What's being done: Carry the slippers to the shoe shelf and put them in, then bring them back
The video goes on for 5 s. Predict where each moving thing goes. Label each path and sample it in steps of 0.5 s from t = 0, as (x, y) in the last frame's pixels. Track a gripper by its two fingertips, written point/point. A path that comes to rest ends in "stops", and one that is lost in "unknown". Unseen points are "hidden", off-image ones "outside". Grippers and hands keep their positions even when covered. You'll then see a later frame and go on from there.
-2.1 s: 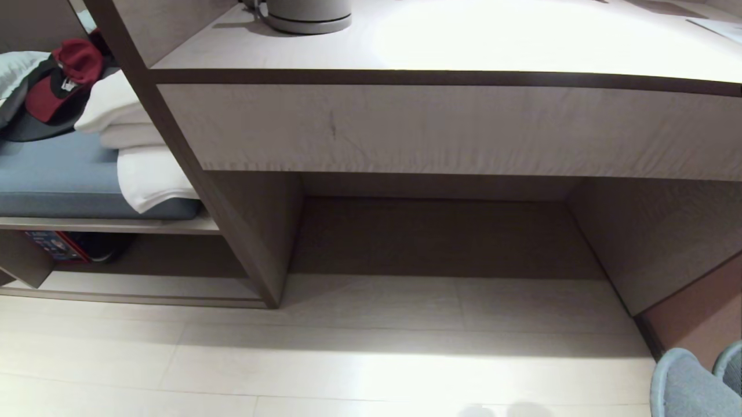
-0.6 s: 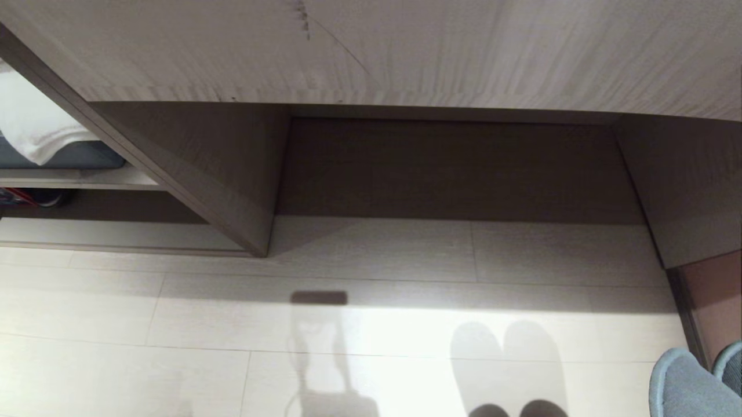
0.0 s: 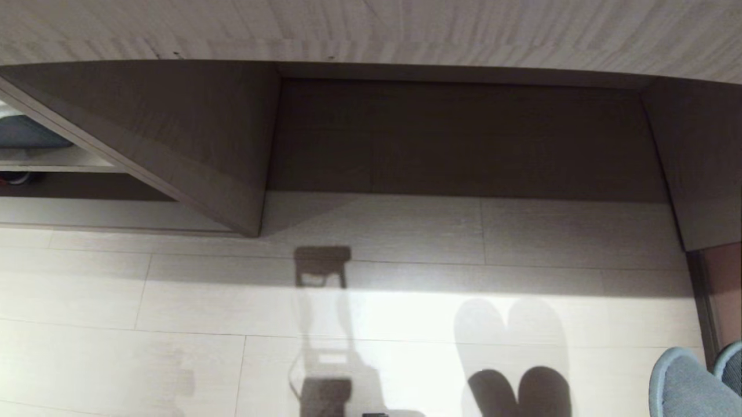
pair of blue-grey slippers: (707, 392) (707, 392) (707, 392) (707, 392) (707, 392) (707, 392) (707, 392) (709, 391) (715, 387) (720, 361) (721, 310)

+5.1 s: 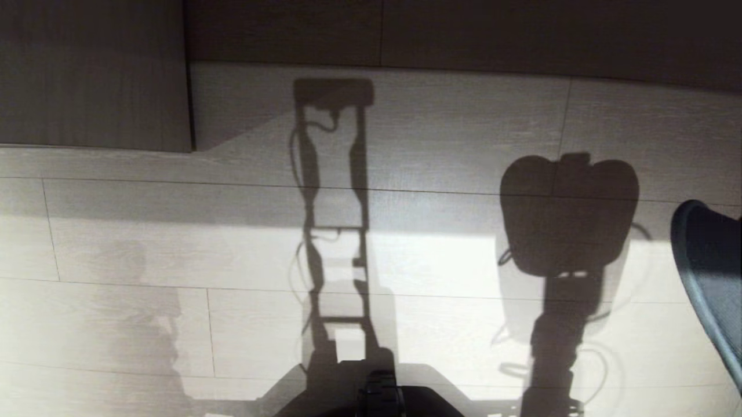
pair of blue-grey slippers: (721, 303) (697, 287) (670, 231) (648, 161) (636, 104) (628, 75) (623, 72) (619, 73) (611, 76) stops
robot's right gripper: outside (694, 269)/(697, 269) (658, 204)/(660, 204) (634, 135)/(637, 135) (634, 80)/(636, 80) (626, 53)/(629, 53) (620, 51)/(622, 51) (617, 53)/(620, 53) (603, 54)/(631, 55) (591, 58)/(641, 59) (597, 60)/(659, 61)

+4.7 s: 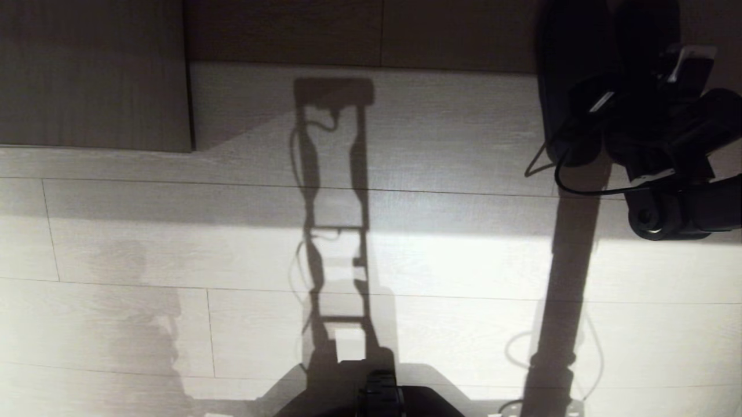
robot's right gripper: (591, 61)/(648, 61) (599, 69)/(664, 70) (602, 89)/(671, 90) (608, 124)/(678, 124) (642, 160)/(705, 159) (700, 221)/(703, 221) outside outside outside stops

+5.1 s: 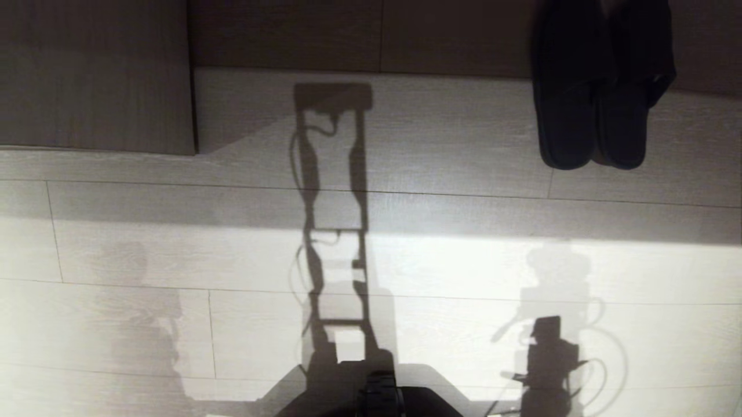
pair of blue-grey slippers: (602, 81) (573, 108) (544, 135) (521, 161) (506, 184) (494, 203) (486, 223) (479, 242) (472, 262) (468, 280) (464, 299)

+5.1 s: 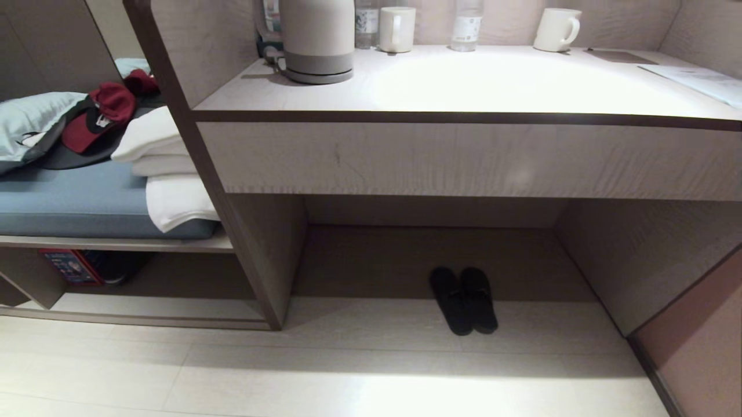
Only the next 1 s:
pair of blue-grey slippers: (464, 301) (461, 320) (460, 338)

